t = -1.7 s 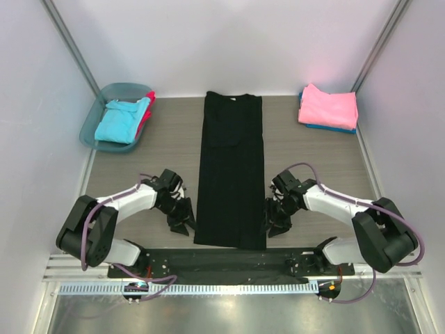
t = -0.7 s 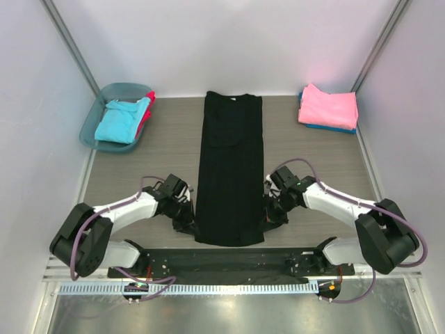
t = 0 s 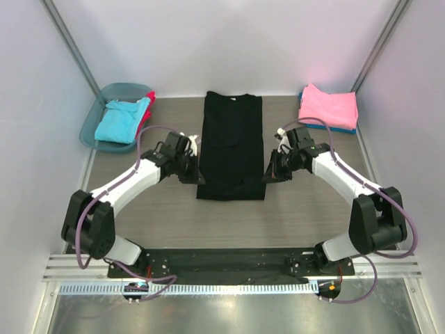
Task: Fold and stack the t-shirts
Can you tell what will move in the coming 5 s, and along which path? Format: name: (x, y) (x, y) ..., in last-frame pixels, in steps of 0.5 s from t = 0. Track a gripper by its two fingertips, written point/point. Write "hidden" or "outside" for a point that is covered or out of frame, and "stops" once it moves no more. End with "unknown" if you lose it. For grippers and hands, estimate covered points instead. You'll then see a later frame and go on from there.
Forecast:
black t-shirt: (232, 148) (232, 142) (232, 139) (232, 138) (232, 138) (232, 138) (232, 138) (232, 140) (235, 139) (238, 143) (239, 143)
robot's left gripper: (204, 182)/(204, 182) (205, 164)/(205, 164) (205, 152)/(205, 152) (189, 140)/(203, 139) (182, 179)/(196, 174) (190, 183)/(201, 175) (198, 182)/(205, 176) (204, 181)/(204, 181) (200, 161)/(200, 161) (201, 177)/(201, 177) (204, 152)/(204, 152)
robot's right gripper: (263, 182)/(263, 182) (264, 157)/(264, 157) (259, 146)/(259, 146) (265, 148)/(270, 150) (265, 180)/(273, 185) (261, 179)/(268, 186) (258, 177)/(265, 183) (261, 182)/(261, 182) (264, 175)/(264, 175) (268, 189)/(268, 189) (271, 168)/(271, 168)

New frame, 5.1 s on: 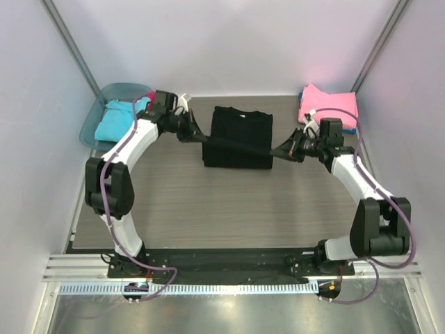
black t-shirt: (239, 139) (239, 137) (240, 130) (242, 128) (244, 126) (245, 125) (245, 125) (245, 125) (244, 125) (251, 125) (271, 124)
robot's left gripper: (206, 140)/(206, 140) (212, 123)/(212, 123) (216, 104)/(216, 104) (218, 100)/(220, 100) (205, 90)/(222, 91) (214, 108)/(228, 104) (222, 129)/(233, 124) (223, 133)/(233, 126) (224, 133)/(234, 126) (199, 125)/(215, 122) (198, 133)/(215, 132)
robot's right gripper: (272, 154)/(272, 154) (273, 133)/(273, 133) (274, 117)/(274, 117) (274, 114)/(274, 114) (276, 110)/(282, 114) (276, 123)/(283, 129) (271, 122)/(279, 130) (263, 122)/(270, 130) (260, 127)/(263, 130) (265, 129)/(266, 130) (291, 123)/(293, 123)

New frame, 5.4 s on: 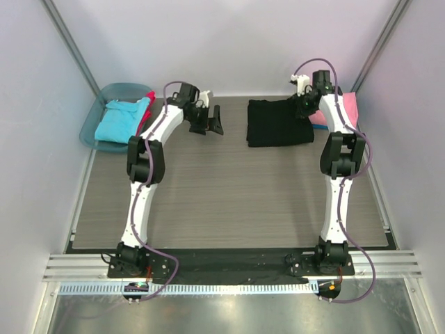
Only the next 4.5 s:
black t-shirt: (280, 123) (292, 110) (303, 102) (312, 97) (319, 92) (324, 94) (327, 96) (329, 98) (332, 101) (333, 101)
robot's left gripper: (206, 134)/(223, 133) (203, 140)/(220, 140) (206, 141)/(222, 141) (208, 142)/(224, 141) (209, 142)/(226, 141) (211, 142)/(227, 141) (212, 142)/(228, 142) (213, 142)/(229, 143) (201, 137)/(219, 139) (188, 124)/(207, 124)
robot's right gripper: (297, 117)/(299, 116) (304, 98)/(306, 97) (309, 92)/(310, 91) (322, 85)/(324, 84) (329, 80)/(330, 79) (343, 80)/(345, 79) (347, 89)/(349, 89) (348, 89)/(359, 86) (344, 71)/(371, 69) (275, 115)/(296, 116)

